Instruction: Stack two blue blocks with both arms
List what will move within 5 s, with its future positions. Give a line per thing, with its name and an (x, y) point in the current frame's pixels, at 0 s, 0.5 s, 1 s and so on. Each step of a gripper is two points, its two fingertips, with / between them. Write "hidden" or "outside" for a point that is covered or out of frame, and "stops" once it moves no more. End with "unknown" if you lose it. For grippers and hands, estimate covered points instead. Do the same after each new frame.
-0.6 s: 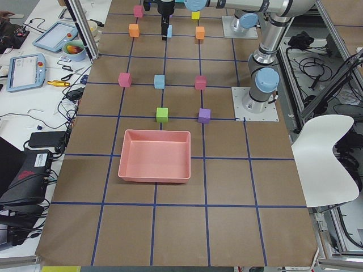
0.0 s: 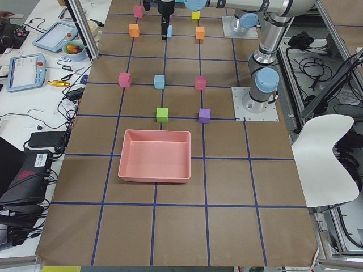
left gripper: (164, 40)/(164, 36) (165, 40)/(165, 36) (165, 40)/(165, 36) (165, 41)/(165, 36) (162, 48)/(162, 43) (159, 55)/(159, 50) (157, 60)/(157, 55) (157, 69)/(157, 63) (157, 77)/(157, 72) (157, 83)/(157, 77) (156, 82)/(157, 77)

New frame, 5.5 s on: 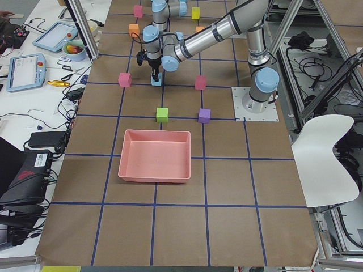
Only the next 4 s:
light blue block: (157, 79) (157, 68) (158, 56) (161, 50) (165, 47) stops
left gripper: (155, 81)/(156, 76) (156, 70)/(157, 65) (157, 59)/(157, 54) (161, 52)/(161, 48) (164, 50)/(164, 45) (162, 49)/(162, 43) (157, 45)/(158, 39) (153, 40)/(153, 34) (150, 37)/(151, 32)
right gripper: (163, 48)/(163, 44) (163, 44)/(163, 40) (163, 40)/(163, 36) (163, 35)/(163, 31) (163, 31)/(163, 27) (163, 31)/(163, 27) outside outside outside

